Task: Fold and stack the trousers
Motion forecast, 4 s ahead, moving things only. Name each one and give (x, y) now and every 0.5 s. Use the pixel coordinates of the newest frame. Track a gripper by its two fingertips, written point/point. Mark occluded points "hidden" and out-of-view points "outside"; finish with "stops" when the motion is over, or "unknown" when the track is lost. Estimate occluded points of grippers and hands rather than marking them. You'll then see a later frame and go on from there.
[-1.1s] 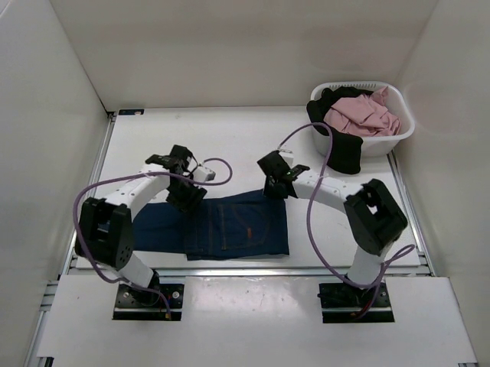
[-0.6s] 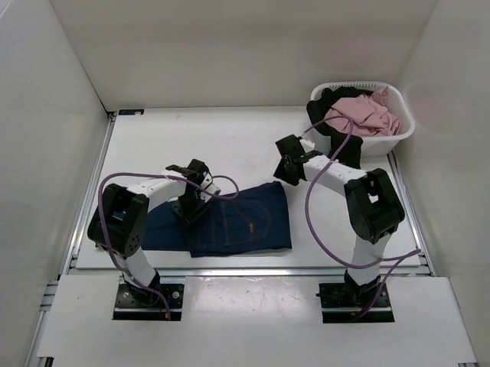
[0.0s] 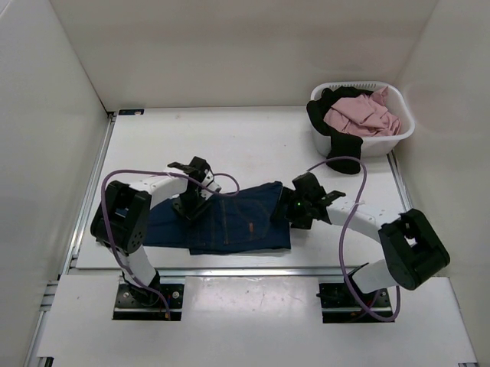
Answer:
dark blue denim trousers: (219, 221) (239, 214) (272, 199) (246, 196) (235, 199) (227, 197) stops
robot's left gripper: (180, 217)/(189, 225) (175, 196)/(188, 206) (160, 194)/(175, 203) (146, 200)/(162, 207) (132, 210)/(149, 215) (129, 196)/(146, 200) (168, 212)/(181, 220) (163, 197)/(180, 206) (76, 185)/(107, 187)
robot's right gripper: (272, 217)/(290, 224) (292, 216)/(292, 216) (322, 176)/(322, 176) (226, 162)/(226, 162) (199, 182)/(202, 183) (204, 199)/(216, 198) (257, 206)/(257, 206) (257, 180)/(281, 183) (326, 185)/(354, 195)

